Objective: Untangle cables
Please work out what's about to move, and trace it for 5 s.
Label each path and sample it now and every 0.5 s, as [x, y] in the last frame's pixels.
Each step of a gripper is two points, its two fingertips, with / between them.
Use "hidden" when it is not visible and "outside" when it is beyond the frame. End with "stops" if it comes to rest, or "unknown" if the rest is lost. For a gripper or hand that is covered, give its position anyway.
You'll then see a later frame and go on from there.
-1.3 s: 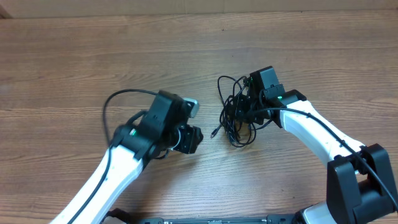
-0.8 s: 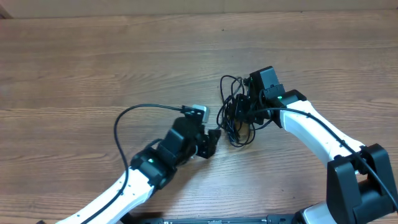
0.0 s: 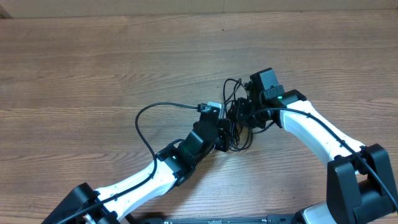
black USB cable: [236, 118] [215, 118] [193, 118] [171, 118] [180, 121] [187, 123] [186, 122] [185, 121] [185, 121] [185, 120] [185, 117]
black cable with black plugs: [239, 114] [235, 119] [232, 124] [229, 129] [225, 125] [222, 121] stops
black cable with silver plug: [239, 119] [235, 122] [230, 125] [225, 128] [222, 124] [219, 122] stops
robot's left gripper: [226, 121]/[226, 121] [212, 102]/[212, 102] [144, 81]/[144, 81] [86, 101]/[86, 101] [98, 126]/[105, 114] [139, 126]/[154, 108] [152, 128]/[168, 111] [154, 127]/[168, 112] [177, 132]/[187, 117] [188, 132]/[190, 117] [192, 124]/[192, 123]
robot's right gripper: [231, 118]/[235, 119] [235, 125]/[243, 128] [247, 127]/[258, 130] [261, 131]/[269, 134] [262, 122]/[276, 129] [251, 120]/[267, 129] [230, 124]/[247, 128] [238, 120]/[256, 124] stops

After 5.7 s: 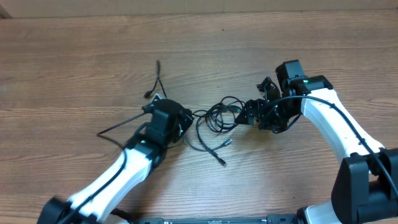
black USB cable: [185, 110] [180, 112] [179, 112] [167, 112] [139, 122] [112, 132] [84, 141] [52, 124] [15, 130] [29, 154] [46, 157]
black cable with black plugs: [219, 123] [208, 126] [208, 126] [215, 115] [241, 116] [267, 117] [294, 118] stops
black cable with silver plug: [213, 126] [205, 129] [205, 129] [210, 114] [233, 113] [256, 111] [280, 110] stops
robot's left gripper: [187, 111]/[188, 111] [183, 113]/[183, 113] [184, 113]/[184, 113] [165, 120]/[165, 119] [130, 114]/[130, 114] [51, 109]/[51, 109] [7, 126]/[7, 126] outside outside [9, 119]/[9, 118] [36, 145]/[36, 143]
robot's right gripper: [238, 122]/[258, 126] [206, 124]/[225, 124] [201, 129]/[208, 128] [231, 121]/[232, 121] [295, 117]/[295, 117] [300, 119]/[301, 119] [290, 110]/[311, 128] stops

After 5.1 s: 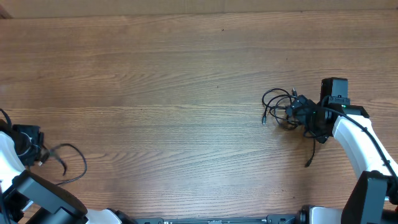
black cable with black plugs: [294, 118] [294, 118] [294, 118] [282, 115] [254, 109] [251, 115] [258, 135] [262, 150] [266, 152] [268, 153] [273, 156]
black cable with silver plug: [281, 109] [281, 109] [281, 109] [271, 109] [247, 109] [246, 116] [257, 131] [262, 141] [263, 143] [265, 144] [269, 147]
robot's left gripper: [37, 152]/[38, 141] [29, 151]/[31, 119] [31, 98]/[42, 65] [88, 88]/[112, 64] [90, 95]/[117, 73] [89, 95]/[116, 73] [109, 91]/[138, 73] [111, 94]/[139, 75] [111, 93]/[139, 74] [111, 93]/[139, 74] [115, 92]/[143, 74]
robot's right gripper: [289, 111]/[311, 129] [289, 111]/[311, 129] [289, 111]/[311, 129] [288, 107]/[310, 125] [248, 102]/[265, 112] [221, 133]/[247, 130] [225, 131]/[253, 127] [242, 153]/[274, 152] [252, 120]/[284, 122] [255, 98]/[290, 102] [298, 108]/[329, 131]

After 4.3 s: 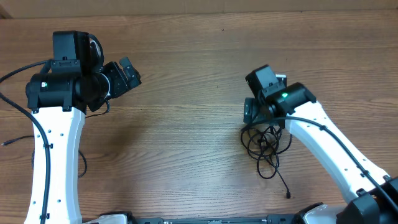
black cable with black plugs: [266, 152] [271, 155] [275, 157] [280, 160] [276, 159] [208, 85] [212, 93] [216, 101] [220, 103] [218, 100] [200, 114]
black cable with silver plug: [264, 142] [268, 146] [272, 149] [275, 152] [272, 152] [198, 84] [204, 94] [210, 104] [215, 106] [211, 103] [199, 112]
robot's left gripper: [111, 93]/[139, 74] [114, 92]/[142, 74] [115, 92]/[143, 74] [114, 90]/[143, 73] [114, 90]/[143, 73] [113, 90]/[141, 73] [134, 88]/[162, 81] [172, 100]/[190, 105] [186, 95]/[213, 100] [187, 104]/[207, 105] [169, 112]/[187, 110]
robot's right gripper: [253, 113]/[286, 115] [279, 103]/[315, 117] [290, 119]/[316, 143] [251, 129]/[272, 133] [249, 138]/[249, 138] [222, 65]/[222, 65] [220, 69]/[220, 69] [220, 70]/[220, 70] [218, 73]/[218, 73] [220, 70]/[220, 70] [305, 50]/[305, 50]

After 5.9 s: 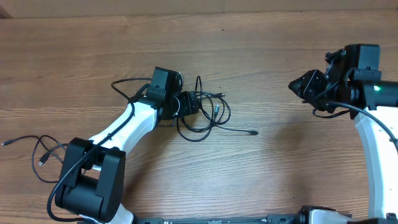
black cable with black plugs: [206, 113] [216, 118] [217, 119] [220, 121] [230, 123] [230, 123] [230, 123] [222, 124] [204, 113] [207, 114] [209, 114]
black cable with silver plug: [204, 113] [215, 118] [216, 119] [219, 121] [228, 123] [228, 123] [228, 123] [219, 125] [200, 113] [202, 113] [203, 114]
robot's left gripper: [183, 106]/[198, 102] [198, 111]/[213, 109] [191, 119]/[208, 115] [201, 120]/[218, 118] [201, 130]/[216, 129] [218, 114]/[234, 115] [224, 112]/[229, 112] [218, 118]/[218, 118] [198, 91]/[198, 91] [208, 99]/[208, 99] [209, 100]/[210, 100]
robot's right gripper: [291, 88]/[300, 94] [287, 93]/[297, 99] [286, 92]/[297, 99] [286, 91]/[297, 98] [285, 92]/[297, 100] [285, 92]/[297, 99] [285, 92]/[297, 99] [283, 95]/[296, 104] [247, 103]/[259, 102] [225, 103]/[235, 98] [215, 104]/[226, 99]

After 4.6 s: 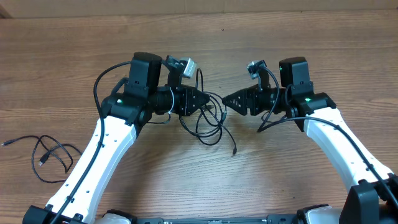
black cable with black plugs: [209, 114] [209, 114] [211, 114] [216, 109] [212, 98] [170, 80] [185, 73] [187, 74] [190, 75] [187, 89] [188, 96]
black cable with silver plug: [203, 114] [203, 114] [201, 114] [210, 106] [217, 101] [171, 94] [193, 89] [193, 90] [193, 90] [181, 103] [177, 109]
robot's left gripper: [209, 99]/[209, 99] [210, 100]/[210, 100] [211, 100]/[211, 101] [214, 99]/[214, 100] [185, 79]/[185, 79] [125, 34]/[125, 34] [171, 46]/[171, 46] [180, 51]/[180, 51] [174, 45]/[174, 44] [167, 52]/[167, 51] [172, 54]/[172, 54]
robot's right gripper: [224, 100]/[234, 95] [217, 105]/[227, 101] [221, 107]/[225, 106] [232, 103]/[232, 103] [281, 98]/[281, 98] [325, 110]/[325, 110] [274, 97]/[281, 103] [237, 107]/[242, 110] [227, 112]/[231, 114] [214, 115]/[219, 116] [214, 102]/[225, 104]

